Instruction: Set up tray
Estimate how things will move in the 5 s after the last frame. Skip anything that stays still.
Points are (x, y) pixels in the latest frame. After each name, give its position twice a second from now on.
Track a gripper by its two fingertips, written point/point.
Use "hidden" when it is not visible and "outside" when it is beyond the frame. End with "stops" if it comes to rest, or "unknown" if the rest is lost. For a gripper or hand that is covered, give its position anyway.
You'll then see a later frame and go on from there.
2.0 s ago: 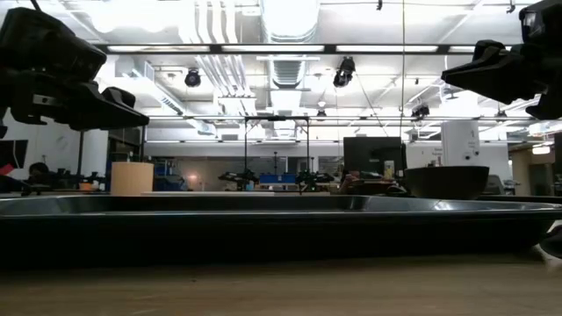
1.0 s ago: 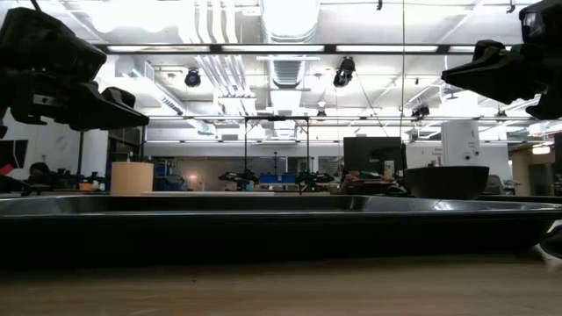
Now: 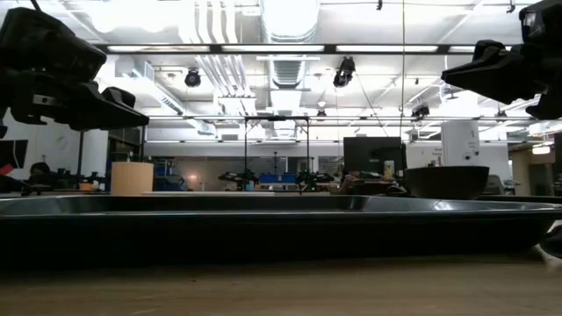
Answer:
robot's left gripper: (141, 137)/(138, 137) (141, 137)/(138, 137) (141, 137)/(138, 137) (143, 132)/(139, 133) (151, 122)/(148, 122) (162, 130)/(159, 130) (180, 145)/(175, 149) (177, 145)/(178, 152) (156, 141)/(162, 143) (151, 172)/(148, 178) (152, 185)/(145, 193)

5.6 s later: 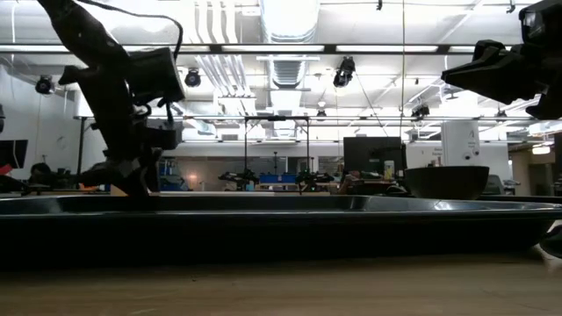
white plate: (208, 199) (199, 192) (194, 185) (208, 175) (228, 151) (219, 150) (197, 175) (208, 184) (211, 190) (214, 185) (215, 190)
robot's left gripper: (158, 200)/(150, 211) (161, 206)/(156, 212) (176, 192)/(176, 192) (184, 181)/(184, 181) (197, 148)/(197, 148) (186, 148)/(186, 148) (175, 187)/(175, 187) (181, 194)/(181, 194) (189, 188)/(187, 191) (195, 177)/(193, 185) (187, 174)/(186, 180)

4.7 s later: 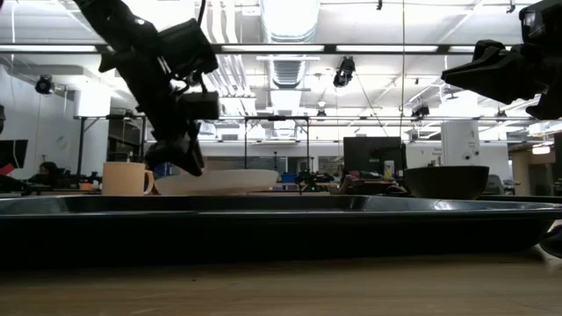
white plate: (216, 183) (214, 195) stops
peach mug: (126, 182) (126, 182) (126, 182) (126, 182) (126, 182) (126, 182) (126, 182) (125, 179) (132, 165) (148, 147) (145, 137)
robot's left gripper: (201, 170)/(199, 177) (185, 173)/(183, 180) (180, 138)/(181, 142) (154, 120)/(159, 121) (134, 153)/(140, 154) (134, 164)/(140, 165) (129, 176)/(135, 177) (130, 189)/(130, 189) (139, 173)/(139, 173) (152, 148)/(152, 148) (145, 135)/(145, 135)

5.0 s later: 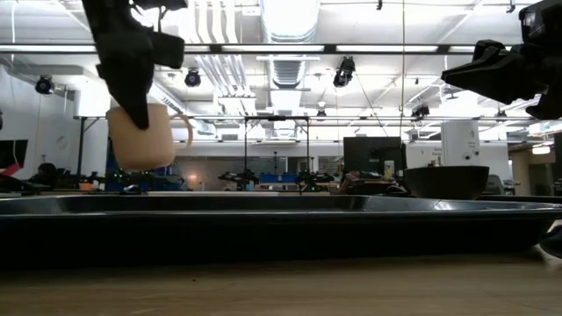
peach mug: (145, 137) (111, 157) (102, 171) (98, 176) (97, 176) (97, 176) (97, 176) (107, 176) stops
robot's left gripper: (145, 135)/(145, 135) (106, 156)/(106, 156) (103, 171)/(103, 171) (98, 174)/(98, 173) (100, 174)/(99, 173) (101, 174)/(99, 172) (108, 166)/(106, 164) (144, 122)/(141, 118) (140, 134)/(136, 127) (126, 154)/(121, 148) (109, 168)/(104, 164)

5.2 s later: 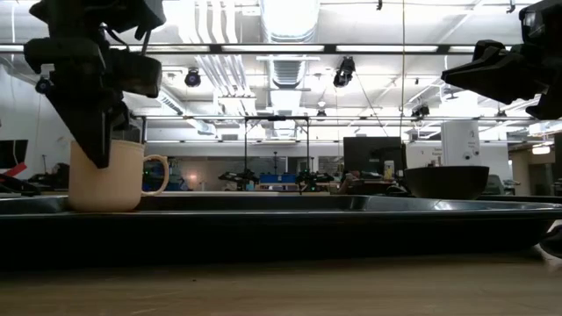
robot's left gripper: (106, 171)/(101, 168) (137, 130)/(132, 124) (184, 96)/(176, 90) (138, 41)/(121, 34) (104, 28)/(87, 21) (83, 18)/(65, 10) (75, 16)/(56, 8) (77, 17)/(59, 11) (80, 24)/(62, 18) (86, 38)/(69, 33) (86, 38)/(69, 33)
robot's right gripper: (444, 80)/(441, 78) (444, 80)/(441, 78) (444, 80)/(441, 78) (444, 80)/(441, 78) (443, 79)/(441, 74) (443, 66)/(440, 67) (443, 46)/(440, 47) (439, 42)/(438, 42) (431, 34)/(431, 34) (384, 48)/(385, 47) (336, 102)/(335, 101)

